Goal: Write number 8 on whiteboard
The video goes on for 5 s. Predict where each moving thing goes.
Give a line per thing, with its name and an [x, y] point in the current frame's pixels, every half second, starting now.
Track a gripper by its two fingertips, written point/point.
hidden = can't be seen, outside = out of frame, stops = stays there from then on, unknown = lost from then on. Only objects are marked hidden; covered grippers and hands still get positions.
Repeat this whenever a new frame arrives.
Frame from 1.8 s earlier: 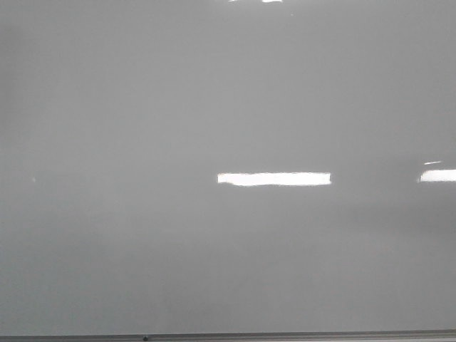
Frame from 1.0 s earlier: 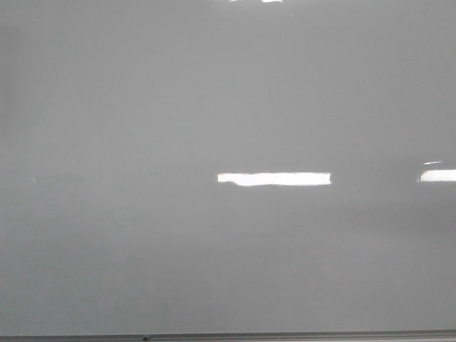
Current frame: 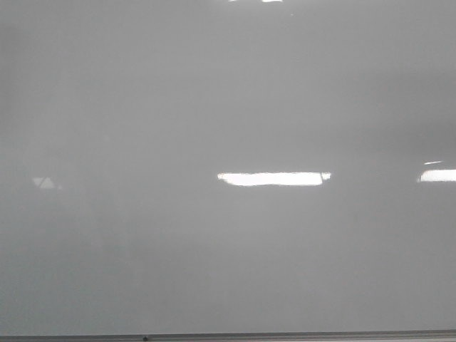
white marker with black cap and taped red piece: hidden hidden hidden hidden hidden hidden hidden hidden [51, 16] [179, 120] [241, 131]
robot's left gripper: outside outside outside outside outside outside outside outside outside [117, 157]/[116, 166] [177, 159]/[175, 170]
robot's right gripper: outside outside outside outside outside outside outside outside outside outside [337, 113]/[326, 83]

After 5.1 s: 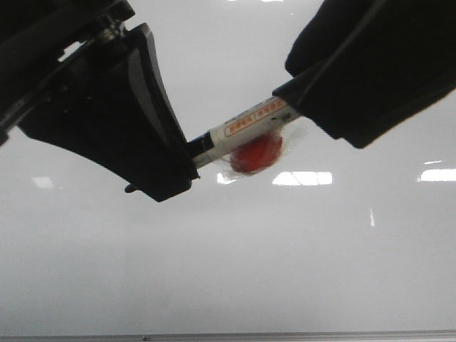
white marker with black cap and taped red piece: [249, 128] [247, 131] [275, 104] [296, 71] [301, 47] [305, 37] [303, 84] [279, 97] [287, 25] [294, 18] [326, 47]
robot's left gripper: [177, 159]/[175, 170] [177, 159]/[176, 170] [171, 135]/[168, 166] outside outside outside outside outside outside outside [215, 53]/[219, 80]
robot's right gripper: [321, 100]/[315, 73] [288, 115]/[290, 98] [284, 105]/[286, 94] outside [367, 9]/[382, 11] [312, 16]/[327, 17] [306, 50]/[319, 51] [286, 93]/[299, 91] [282, 27]/[296, 28] [346, 8]/[358, 8] [402, 29]/[392, 25]

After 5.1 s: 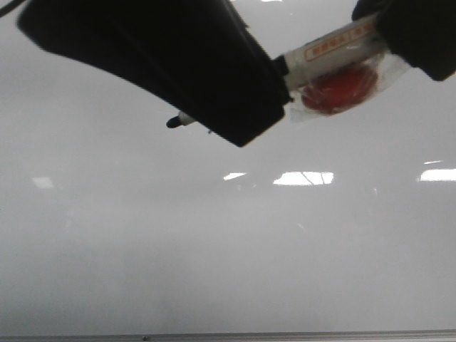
white marker with black cap and taped red piece: [333, 54] [327, 47] [225, 44] hidden hidden hidden hidden hidden hidden hidden hidden
robot's left gripper: [245, 69]/[255, 98] [261, 87]/[264, 97] [166, 72]/[169, 79] outside outside outside outside outside outside outside outside
robot's right gripper: [399, 26]/[388, 21] [392, 20]/[383, 15] outside/[448, 12] outside outside outside outside outside outside stops

